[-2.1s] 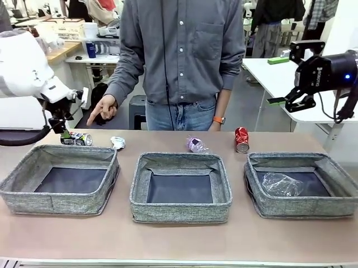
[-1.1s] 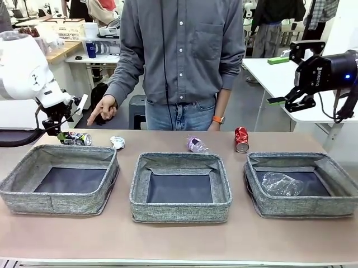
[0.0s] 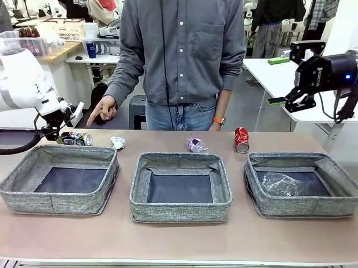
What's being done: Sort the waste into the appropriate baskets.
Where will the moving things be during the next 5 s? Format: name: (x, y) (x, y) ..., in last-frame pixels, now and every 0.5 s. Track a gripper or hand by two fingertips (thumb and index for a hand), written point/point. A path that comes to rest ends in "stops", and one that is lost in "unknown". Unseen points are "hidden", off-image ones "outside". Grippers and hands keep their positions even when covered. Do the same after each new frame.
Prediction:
hand on the left: (106, 116)/(87, 126) (105, 116)/(87, 126) (105, 116)/(87, 126) (106, 116)/(88, 126) (107, 116)/(90, 127) (108, 116)/(91, 128) (109, 117)/(93, 128) stops
robot's left gripper: (60, 143)/(70, 128) (58, 143)/(68, 128) (62, 141)/(72, 125) (64, 138)/(74, 122) (74, 136)/(83, 121) (78, 140)/(88, 124) (77, 142)/(89, 127) (77, 144)/(89, 130) (77, 150)/(89, 137) (77, 151)/(86, 142) (78, 149)/(83, 144)

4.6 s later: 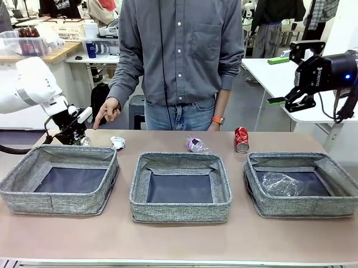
black printed drink can: (76, 141) (74, 137) (72, 132) (69, 125) (67, 118) (64, 110) (62, 103) (59, 96) (64, 89) stops
robot's left gripper: (79, 149)/(84, 145) (78, 149)/(83, 144) (70, 133)/(75, 129) (57, 100)/(63, 95) (57, 99)/(63, 94) (60, 100)/(64, 96) (60, 100)/(64, 96) (62, 102)/(65, 98) (72, 99)/(73, 95) (72, 99)/(73, 95) (76, 98)/(76, 95)
robot's right gripper: (268, 101)/(269, 64) (268, 101)/(269, 64) (268, 101)/(269, 64) (268, 101)/(269, 64) (268, 101)/(269, 64) (330, 77)/(324, 43) outside outside stops

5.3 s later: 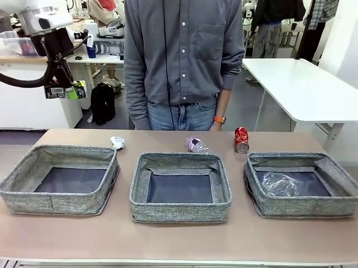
black printed drink can: (65, 90) (73, 75) (122, 71) (161, 61) (159, 33) (158, 37) (158, 37) (158, 37) (158, 37) (158, 37) (168, 64)
hand on the left: outside outside outside outside outside outside outside (155, 129)/(149, 135) (168, 127)/(159, 139) (181, 126)/(169, 142) (181, 126)/(169, 142)
robot's left gripper: (74, 99)/(75, 96) (86, 86)/(84, 85) (170, 79)/(158, 80) (175, 70)/(161, 68) (177, 48)/(162, 46) (176, 52)/(160, 50) stops

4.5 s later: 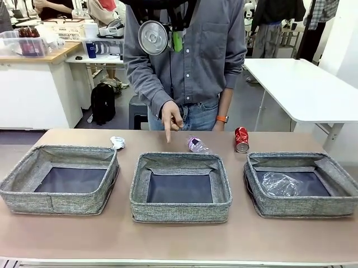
black printed drink can: (158, 37) (168, 64) (179, 91) (182, 118) (185, 146) (185, 169) (182, 178) (178, 185) stops
hand on the left: (181, 126)/(169, 142) (181, 126)/(169, 142) (182, 126)/(169, 142) (181, 126)/(169, 142) (181, 126)/(169, 142) (180, 126)/(168, 142) (179, 125)/(168, 141) (174, 126)/(164, 140) (155, 128)/(150, 133) outside outside
hand on the right: (212, 136)/(215, 143) (212, 136)/(215, 143) (212, 136)/(215, 143) (212, 136)/(215, 143) (212, 136)/(215, 143) (211, 136)/(215, 143) (211, 136)/(214, 143) (209, 135)/(212, 143) (202, 134)/(206, 142) (197, 133)/(201, 141) (198, 133)/(202, 140)
robot's left gripper: (176, 52)/(160, 50) (176, 52)/(161, 50) (188, 88)/(174, 86) (195, 146)/(182, 145) (193, 168)/(181, 168) (199, 163)/(169, 163) (196, 158)/(166, 160) (200, 156)/(169, 157) (189, 113)/(160, 123) (189, 113)/(160, 123) (183, 101)/(157, 116)

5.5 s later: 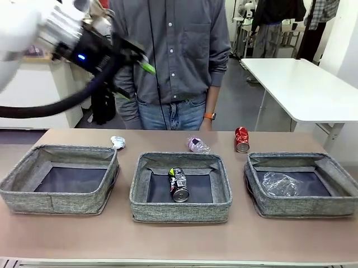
hand on the right: (199, 133)/(203, 140) (204, 134)/(208, 141) (208, 134)/(212, 142) (208, 132)/(213, 138) (211, 122)/(221, 130) (217, 110)/(234, 122) stops
robot's left gripper: (148, 71)/(128, 95) (81, 54)/(80, 89) (73, 63)/(74, 98) stops
robot's right gripper: outside outside outside outside outside outside outside (321, 75)/(299, 61) (270, 110)/(248, 104) (270, 114)/(248, 108) (264, 130)/(242, 126)

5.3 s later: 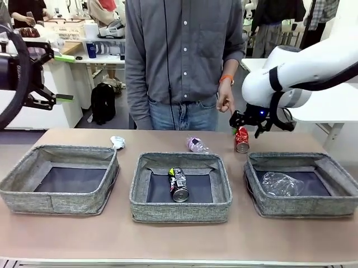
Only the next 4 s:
red soda can: (242, 140) (242, 140) (242, 140) (244, 140) (248, 139) (259, 130) (278, 110) (293, 98) (267, 82)
hand on the right: (218, 108)/(234, 121) (218, 108)/(233, 122) (218, 108)/(233, 122) (218, 108)/(234, 122) (217, 108)/(234, 122) (214, 112)/(228, 126) (206, 124)/(215, 134) (200, 134)/(204, 140) (200, 134)/(204, 141)
robot's right gripper: (253, 137)/(232, 134) (250, 143)/(230, 138) (248, 144)/(235, 142) (244, 145)/(238, 143) (245, 150)/(240, 149) (258, 142)/(253, 141) (283, 127)/(277, 126) (289, 110)/(282, 110) (272, 107)/(265, 108)

